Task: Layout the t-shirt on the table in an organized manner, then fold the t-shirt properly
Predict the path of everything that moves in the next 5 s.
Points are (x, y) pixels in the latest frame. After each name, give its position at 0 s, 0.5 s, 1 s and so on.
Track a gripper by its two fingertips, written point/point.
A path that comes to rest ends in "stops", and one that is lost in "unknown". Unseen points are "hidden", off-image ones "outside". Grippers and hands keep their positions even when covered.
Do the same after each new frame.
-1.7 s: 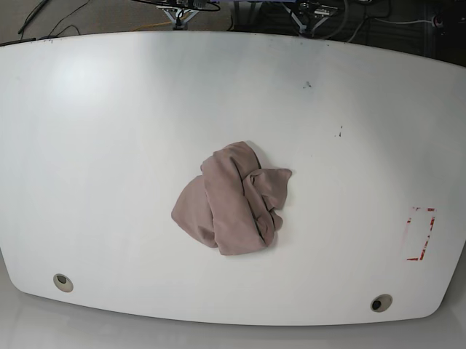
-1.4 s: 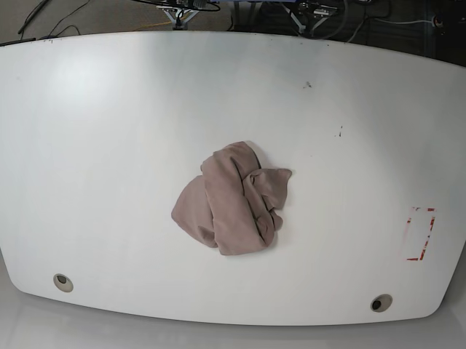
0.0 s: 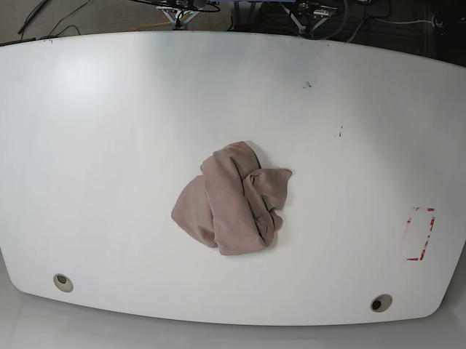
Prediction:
robot's left gripper: (302, 14)/(299, 14) (302, 14)/(299, 14) (302, 14)/(299, 14) (301, 14)/(299, 14) (301, 14)/(298, 14) (301, 15)/(298, 14) (303, 16)/(300, 15) (303, 16)/(300, 15) (310, 13)/(307, 13) (314, 14)/(302, 12) (318, 7)/(304, 4)
robot's right gripper: (194, 7)/(191, 6) (194, 8)/(191, 7) (194, 8)/(191, 8) (194, 9)/(191, 8) (194, 9)/(191, 9) (194, 9)/(191, 9) (193, 7)/(191, 7) (193, 5)/(191, 5) (193, 6)/(190, 6) outside outside

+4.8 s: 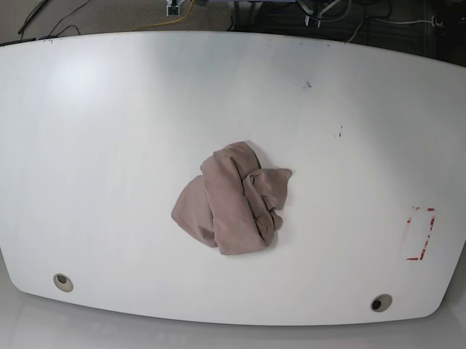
robot's left gripper: (314, 10)/(301, 7) (318, 3)/(304, 0) outside outside outside outside (376, 12)/(358, 10) (388, 50)/(371, 48) (401, 91)/(383, 89) (405, 120)/(387, 119) (408, 151)/(390, 151)
robot's right gripper: outside outside outside outside outside outside outside (167, 24)/(163, 24) (163, 53)/(159, 53) (158, 84)/(154, 84) (156, 120)/(152, 120)

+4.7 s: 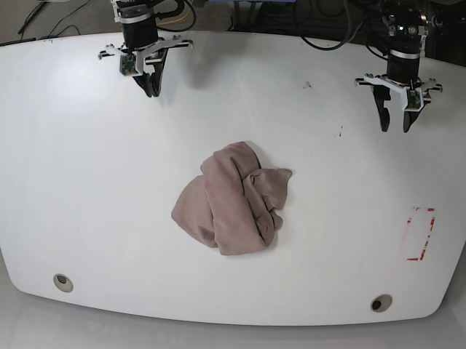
robot's left gripper: (406, 133)/(387, 132) (403, 161)/(384, 160) (390, 179)/(368, 178) (378, 191)/(349, 187) (368, 195)/(338, 190) (370, 191)/(340, 186) (382, 188)/(353, 183) (392, 185)/(363, 182) (398, 185)/(369, 182) (407, 185)/(378, 183) (408, 185)/(379, 183)
robot's right gripper: (156, 98)/(152, 98) (156, 137)/(152, 137) (160, 158)/(149, 158) (174, 176)/(155, 176) (185, 202)/(168, 201) (204, 218)/(187, 218) (252, 199)/(234, 204) (247, 195)/(230, 203) (258, 185)/(242, 194) (260, 179)/(245, 190) (254, 189)/(239, 200)

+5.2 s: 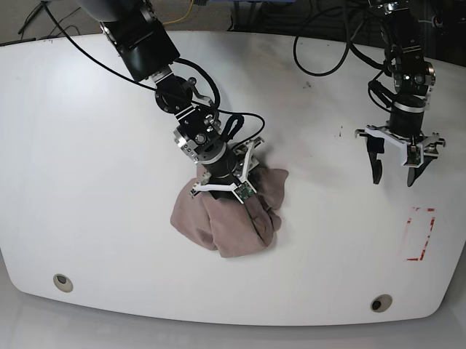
dusty pink t-shirt: (231, 204) (235, 200) (239, 196) (237, 196) (229, 204) (192, 219) (167, 237) (158, 240) (157, 233) (156, 225) (166, 220)
robot's left gripper: (408, 185)/(379, 183) (408, 185)/(379, 183) (408, 185)/(379, 183) (408, 185)/(379, 183) (399, 186)/(371, 183) (396, 185)/(367, 181) (380, 183)/(351, 177) (336, 183)/(307, 172) (334, 219)/(303, 209) (303, 234)/(265, 215) (295, 234)/(261, 219)
robot's right gripper: (252, 187)/(237, 197) (245, 192)/(245, 192) (249, 197)/(248, 198) (234, 223)/(233, 223) (200, 265)/(199, 266) (135, 312)/(134, 312) (82, 332)/(81, 332) (47, 315)/(46, 315) (47, 307)/(46, 307) (73, 276)/(73, 276) (94, 253)/(93, 253)

